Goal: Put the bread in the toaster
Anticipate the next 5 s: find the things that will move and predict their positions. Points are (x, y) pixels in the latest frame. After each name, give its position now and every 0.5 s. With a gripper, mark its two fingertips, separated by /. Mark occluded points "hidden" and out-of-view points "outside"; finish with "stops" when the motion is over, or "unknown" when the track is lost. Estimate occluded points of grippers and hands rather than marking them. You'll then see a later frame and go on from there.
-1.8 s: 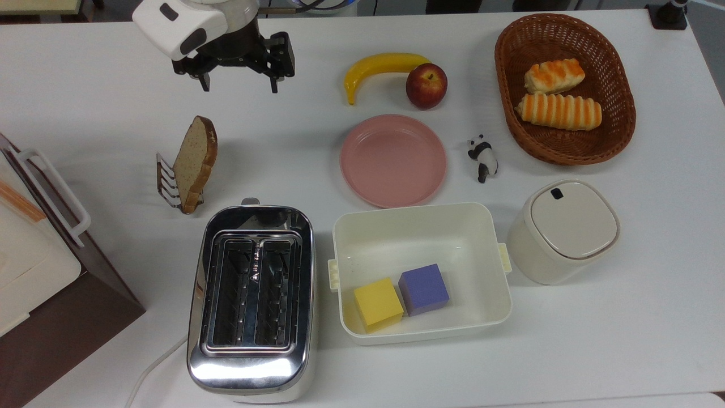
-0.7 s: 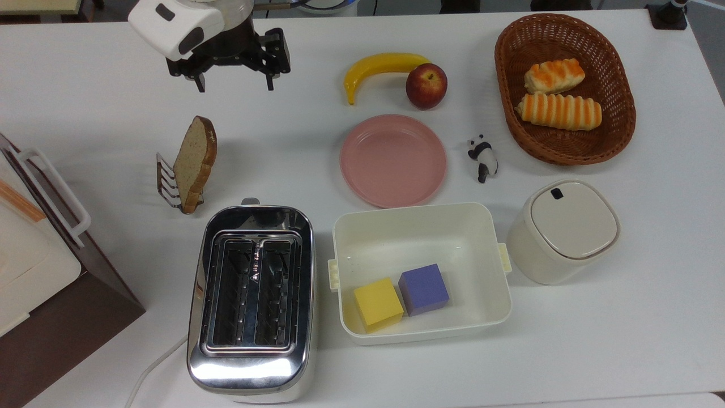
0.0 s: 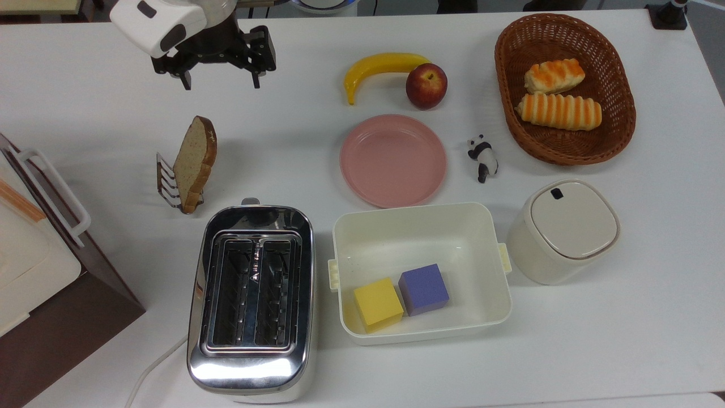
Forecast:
slice of bread: (196, 163) (196, 163) (196, 163) (196, 163) (196, 163) (196, 163) (194, 165) (177, 167) (167, 161) (164, 180) (174, 220)
gripper: (191, 85)/(254, 83) (190, 85)/(253, 83) (185, 63)/(249, 62) (191, 75)/(253, 74) (187, 102)/(244, 102) (185, 129)/(228, 128) (197, 132)/(204, 132) (182, 132)/(187, 132) (167, 111)/(173, 112) (178, 124)/(184, 125) (189, 178)/(194, 179)

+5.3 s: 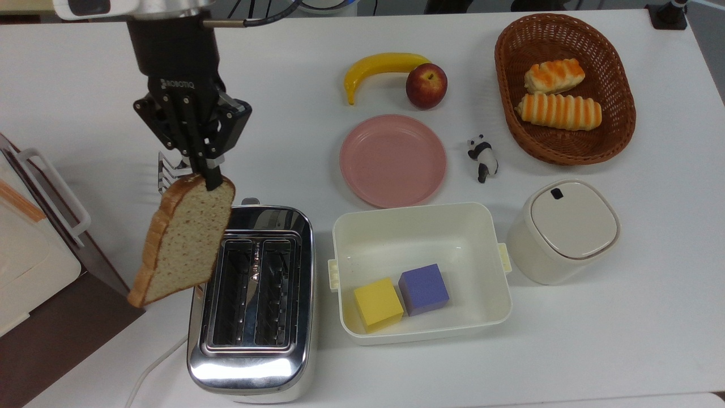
slice of bread: (183, 239) (231, 255) (242, 265) (248, 267) (267, 268) (268, 261) (273, 253) (284, 257) (269, 271) (263, 286) (264, 287)
gripper: (205, 186)/(210, 187) (253, 204)/(259, 204) (259, 213)/(264, 213) (257, 213)/(263, 214) (274, 217)/(279, 218) (279, 210)/(284, 210) (283, 203)/(288, 203) (297, 205)/(302, 205) (274, 206)/(288, 207) (248, 198)/(309, 202) (243, 188)/(308, 191)

